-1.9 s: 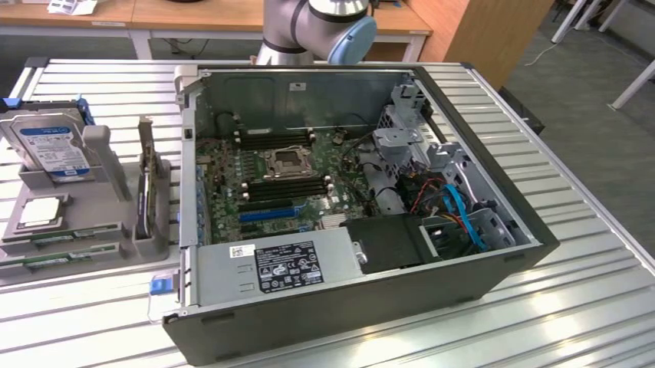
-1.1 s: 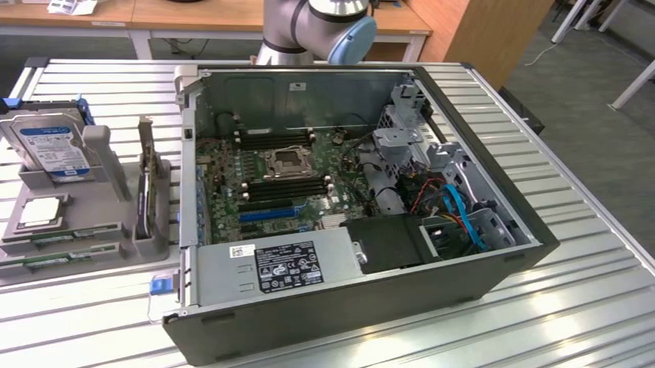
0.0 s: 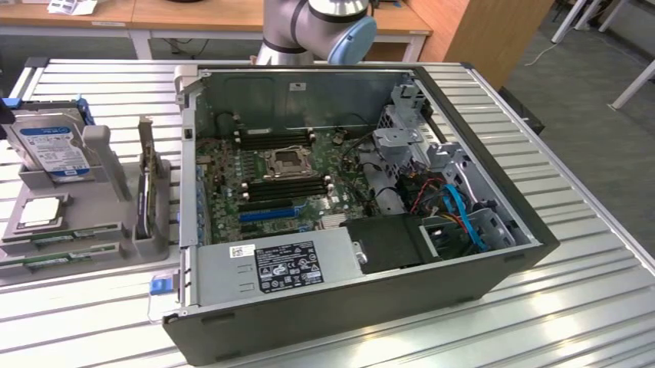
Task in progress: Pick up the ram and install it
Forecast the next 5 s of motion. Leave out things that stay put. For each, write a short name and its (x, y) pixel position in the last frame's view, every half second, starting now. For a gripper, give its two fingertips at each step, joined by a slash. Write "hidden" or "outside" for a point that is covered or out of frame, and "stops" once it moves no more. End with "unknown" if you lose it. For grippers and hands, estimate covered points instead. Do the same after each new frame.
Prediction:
gripper: (16, 126)/(8, 138) (18, 130)/(12, 143) (21, 134)/(14, 147) (24, 138)/(17, 151) (26, 142)/(19, 155) (28, 146)/(22, 159) (31, 151)/(25, 164) (34, 156)/(28, 168) (37, 160)/(31, 172) (39, 163)/(33, 176) (41, 167)/(36, 179)

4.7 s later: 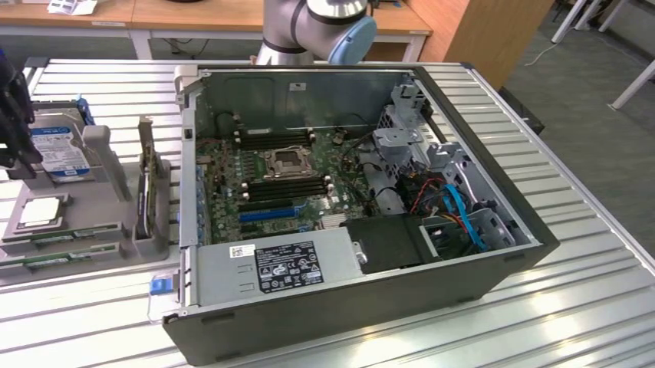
gripper: (40, 164)/(34, 177) (42, 168)/(36, 181) (44, 172)/(39, 185) (47, 176)/(41, 188) (49, 179)/(44, 192) (51, 183)/(46, 195) (53, 186)/(48, 199) (55, 189)/(50, 201) stops

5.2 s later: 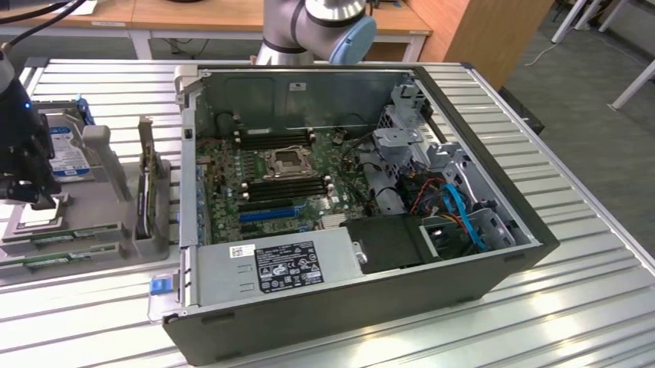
gripper: (56, 195)/(51, 207) (54, 198)/(50, 210) (53, 201)/(48, 214) (51, 204)/(46, 217) (49, 208)/(44, 221) (46, 212)/(41, 226) (44, 216)/(39, 229) (42, 219)/(37, 233) (40, 223)/(35, 237) stops

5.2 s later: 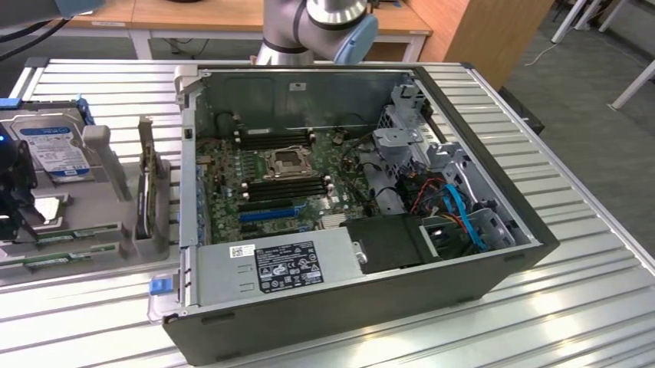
gripper: (39, 224)/(34, 239) (41, 226)/(35, 240) (42, 228)/(37, 243) (43, 230)/(38, 245) (45, 232)/(39, 247) (46, 234)/(40, 249) stops

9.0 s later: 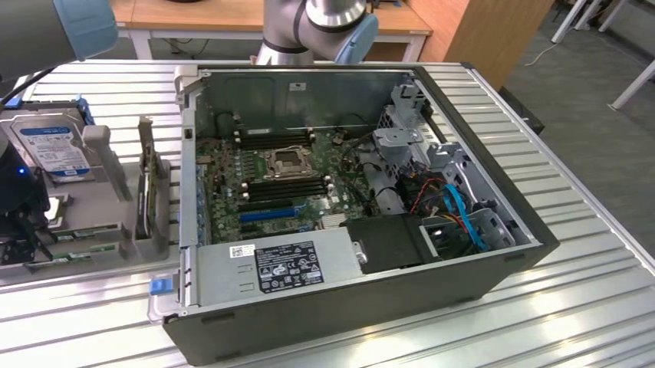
gripper: (51, 245)/(46, 259) (52, 244)/(48, 259) (54, 244)/(50, 258) (57, 244)/(53, 258) (61, 244)/(56, 258) (64, 243)/(60, 257) (67, 243)/(63, 257) (71, 243)/(67, 257) stops

